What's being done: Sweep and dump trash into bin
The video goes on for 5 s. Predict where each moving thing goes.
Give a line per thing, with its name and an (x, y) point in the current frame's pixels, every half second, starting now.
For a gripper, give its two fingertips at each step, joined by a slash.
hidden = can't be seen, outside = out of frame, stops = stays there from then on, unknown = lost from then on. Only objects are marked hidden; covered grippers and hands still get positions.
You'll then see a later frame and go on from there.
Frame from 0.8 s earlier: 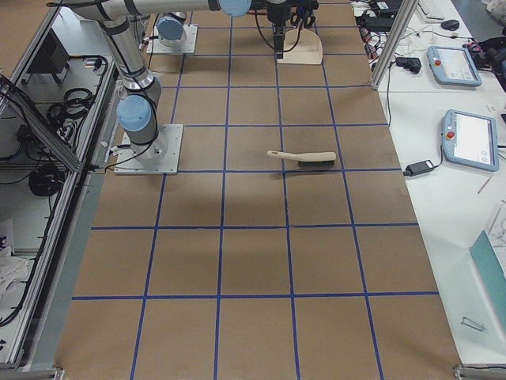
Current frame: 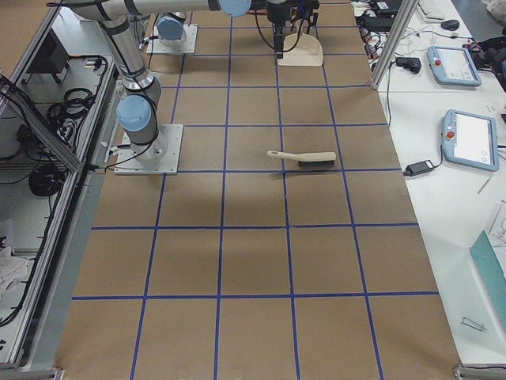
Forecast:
robot's left gripper: (306, 36)/(293, 33) (310, 25)/(294, 23) (307, 7)/(291, 6) outside outside outside outside stops

